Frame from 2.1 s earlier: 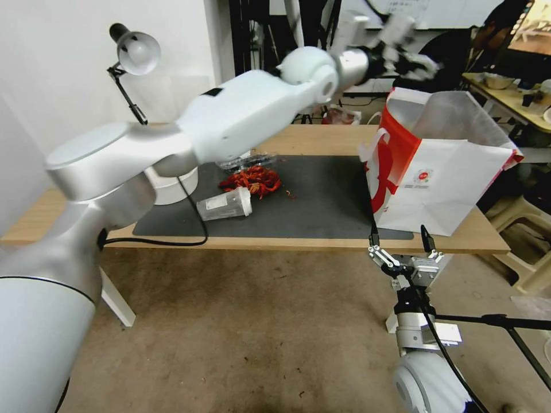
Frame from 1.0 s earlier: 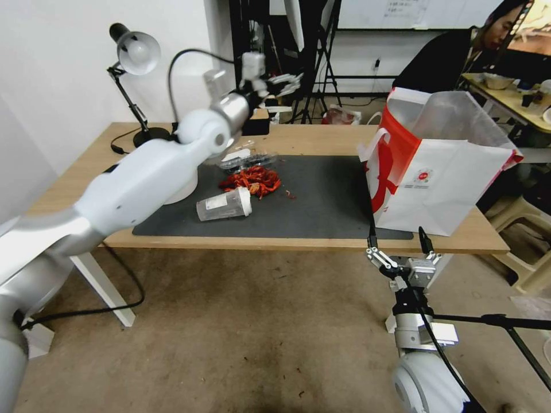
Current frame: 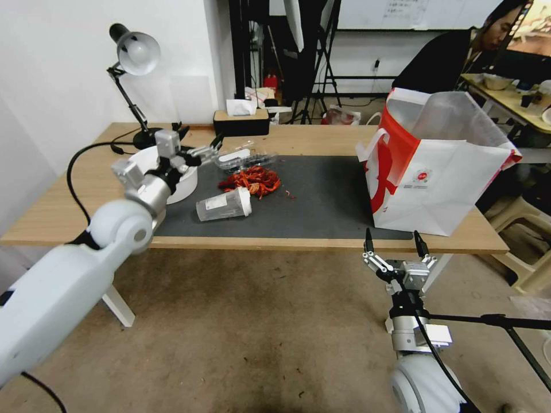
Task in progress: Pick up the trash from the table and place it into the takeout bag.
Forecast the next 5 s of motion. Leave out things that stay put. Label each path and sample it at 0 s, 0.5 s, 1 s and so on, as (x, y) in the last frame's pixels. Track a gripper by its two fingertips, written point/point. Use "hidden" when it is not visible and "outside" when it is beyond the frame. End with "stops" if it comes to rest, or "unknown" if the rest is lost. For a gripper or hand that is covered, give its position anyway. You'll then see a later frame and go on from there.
robot's left gripper: (191, 127)/(225, 133) (169, 155)/(205, 159) (159, 190)/(195, 192) (152, 214)/(189, 216) (149, 237)/(186, 239) (155, 227)/(192, 231) (183, 203)/(215, 219) (188, 194)/(214, 215) (197, 197)/(219, 220) (201, 198)/(221, 220) (207, 204)/(216, 216)

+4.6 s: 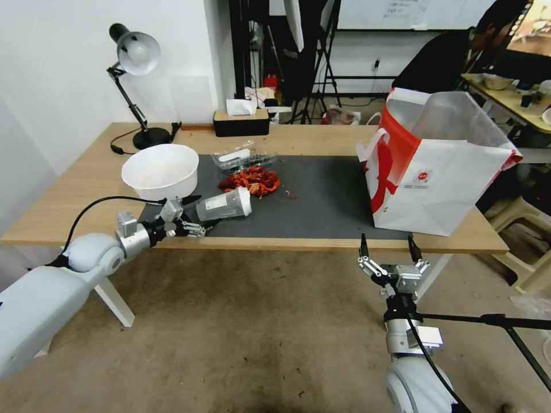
clear plastic cup with white lid: (225, 205) (232, 193) (239, 182) (256, 163) (288, 135) (332, 106) (419, 71) (464, 76) (470, 94) hidden hidden
robot's left gripper: (202, 198)/(220, 220) (207, 205)/(216, 217) (211, 207)/(218, 220) (234, 181)/(237, 185) (261, 165)/(261, 167) (309, 121)/(309, 123) (396, 89)/(396, 91) (436, 90)/(437, 92) (445, 111)/(445, 112) (429, 99)/(433, 118) (384, 53)/(411, 78)
robot's right gripper: (408, 237)/(363, 235) (409, 238)/(364, 236) (408, 237)/(363, 236) (409, 238)/(364, 236) (412, 238)/(367, 235) (415, 239)/(369, 236) (418, 238)/(372, 235) (418, 238)/(373, 234) (422, 238)/(376, 234) stops

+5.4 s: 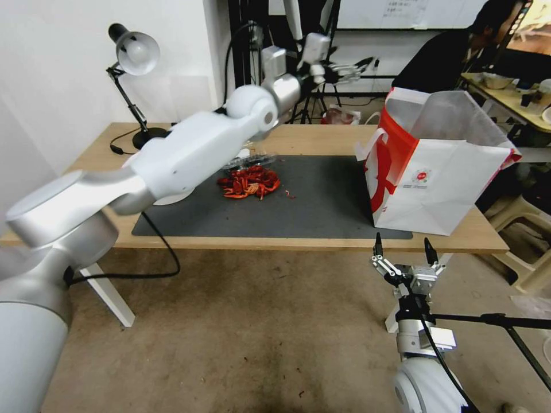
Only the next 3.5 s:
robot's left gripper: (337, 48)/(372, 57) (267, 86)/(298, 92) (225, 115)/(255, 120) (187, 147)/(218, 153) (180, 163)/(214, 170) (168, 192)/(204, 199) (160, 211)/(196, 216) (148, 228)/(186, 231)
robot's right gripper: (425, 239)/(379, 234) (422, 238)/(376, 234) (419, 240)/(374, 236) (411, 239)/(367, 235) (413, 242)/(368, 239) stops

